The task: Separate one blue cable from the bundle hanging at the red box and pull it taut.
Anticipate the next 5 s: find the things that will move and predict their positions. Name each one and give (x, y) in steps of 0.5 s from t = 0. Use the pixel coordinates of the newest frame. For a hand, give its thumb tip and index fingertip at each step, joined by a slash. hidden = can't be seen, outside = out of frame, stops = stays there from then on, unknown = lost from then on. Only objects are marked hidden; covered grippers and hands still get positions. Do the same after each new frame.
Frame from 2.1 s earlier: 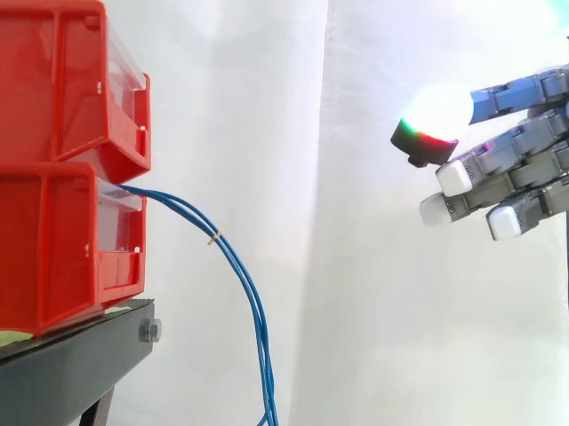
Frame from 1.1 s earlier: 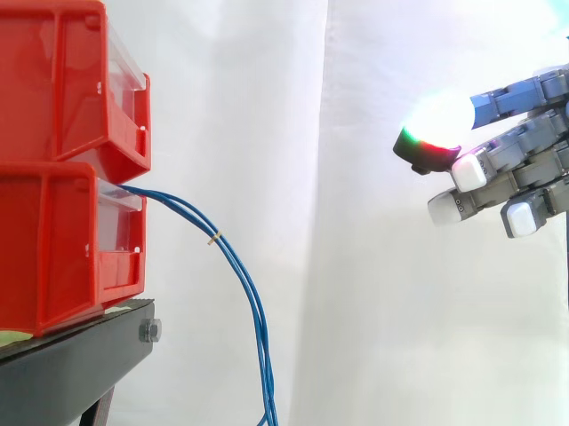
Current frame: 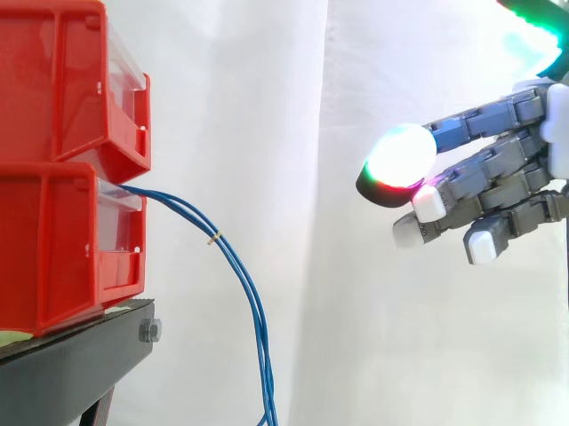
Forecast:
five-fingered robot hand: (489, 35)/(378, 164) (471, 58)/(369, 180) (436, 155)/(338, 268) (407, 162)/(316, 264) (400, 158)/(311, 257) (397, 144)/(300, 248) (364, 184)/(265, 294) (337, 212)/(236, 327) (331, 196)/(231, 316) (320, 208)/(220, 334) (297, 241)/(197, 381)

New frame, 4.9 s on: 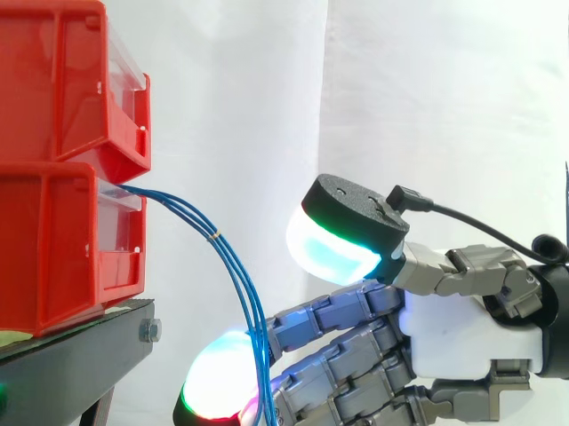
blue cable: (244, 270) (255, 265) (279, 257) (297, 255) (285, 264) (291, 265) (307, 264) (302, 260) (299, 257) (298, 254) (300, 253)
blue cable with yellow tie: (238, 271) (252, 266) (278, 259) (294, 256) (282, 265) (289, 265) (305, 264) (300, 260) (297, 258) (295, 255) (298, 254)
blue cable with white mark: (232, 273) (246, 271) (271, 256) (286, 249) (275, 261) (281, 258) (293, 251) (292, 252) (294, 261) (295, 257) (298, 258)
five-fingered robot hand: (296, 245)/(196, 388) (299, 224)/(203, 352) (292, 185)/(212, 290) (280, 170)/(215, 253) (270, 209)/(222, 274) (268, 210)/(228, 271) (264, 218)/(239, 263) (266, 222)/(239, 263) (271, 227)/(239, 263) (268, 202)/(240, 262) (270, 218)/(242, 261)

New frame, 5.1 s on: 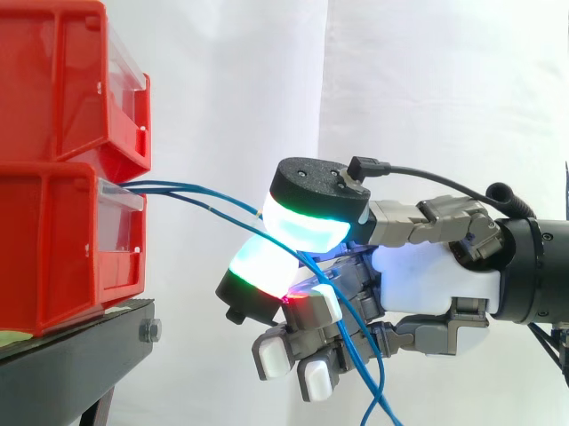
blue cable: (300, 253) (310, 244) (315, 244) (318, 246) (319, 248) (325, 257) (322, 261) (325, 262) (317, 254) (309, 246) (308, 248)
blue cable with yellow tie: (299, 254) (309, 244) (313, 243) (315, 244) (315, 246) (318, 254) (314, 258) (315, 260) (306, 261) (297, 262) (300, 258)
blue cable with white mark: (299, 258) (232, 267) (211, 271) (228, 275) (228, 275) (214, 277) stops
five-fingered robot hand: (271, 226)/(243, 261) (285, 193)/(252, 247) (273, 181)/(253, 242) (265, 198)/(252, 243) (268, 203)/(251, 245) (268, 217)/(255, 259) (273, 219)/(257, 265) (276, 219)/(258, 263) (281, 227)/(257, 263) (285, 235)/(257, 264) (284, 213)/(260, 264)

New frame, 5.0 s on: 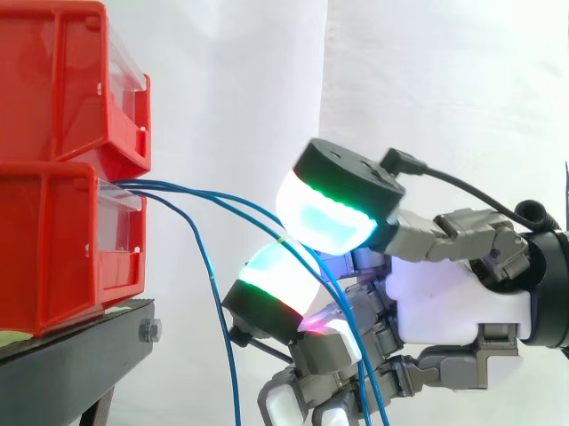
blue cable: (308, 248) (313, 254) (312, 247) (299, 248) (295, 249) (299, 261) (305, 258) (310, 251) (309, 248) (313, 254) (307, 258)
blue cable with yellow tie: (300, 258) (300, 260) (299, 261) (300, 257) (296, 257) (289, 266) (275, 264) (241, 272) (235, 273) stops
five-fingered robot hand: (284, 213)/(260, 264) (277, 220)/(260, 264) (309, 249)/(263, 264) (274, 204)/(255, 267) (269, 209)/(253, 271) (277, 240)/(252, 276) (290, 255)/(255, 271) (302, 218)/(267, 266) (282, 212)/(269, 266) (275, 212)/(269, 269) (272, 189)/(263, 270)

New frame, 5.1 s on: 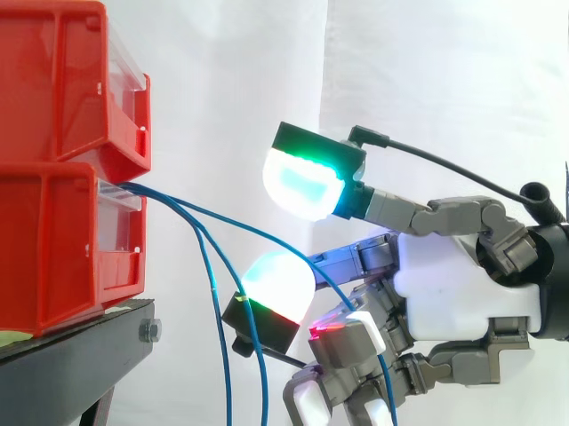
blue cable: (306, 258) (307, 258) (308, 258) (312, 256) (314, 253) (315, 251) (315, 251) (324, 255) (321, 260) (338, 246) (360, 241)
blue cable with yellow tie: (233, 273) (232, 274) (231, 275) (230, 274) (229, 273) (229, 272) (229, 272) (229, 272) (227, 272) (236, 272) (245, 272)
blue cable with white mark: (212, 277) (213, 277) (214, 278) (216, 278) (216, 277) (216, 277) (216, 277) (217, 277) (218, 277) (220, 277) (226, 277)
five-fingered robot hand: (271, 185)/(261, 271) (273, 203)/(262, 271) (274, 221)/(263, 272) (275, 225)/(266, 270) (275, 221)/(266, 267) (276, 217)/(266, 264) (275, 217)/(266, 264) (276, 219)/(267, 265) (279, 226)/(271, 272) (295, 213)/(292, 257) (329, 212)/(331, 254)

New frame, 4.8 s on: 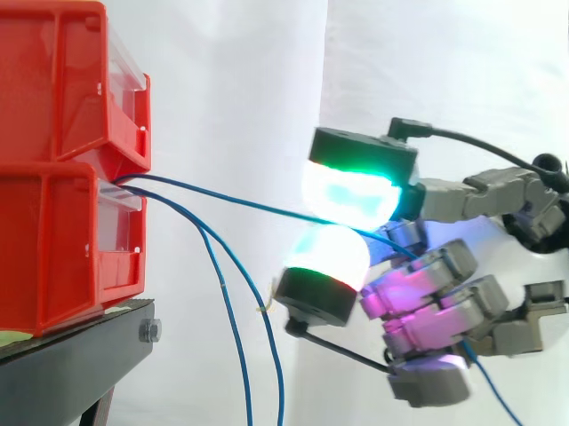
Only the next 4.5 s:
blue cable: (356, 230) (366, 256) (357, 266) (365, 251) (373, 236) stops
blue cable with yellow tie: (244, 272) (245, 272) (256, 272) (252, 272) stops
blue cable with white mark: (221, 278) (234, 277) stops
five-fingered robot hand: (310, 198)/(312, 241) (357, 234)/(359, 274) (381, 255)/(377, 290) (374, 236)/(368, 272) (366, 217)/(359, 254) stops

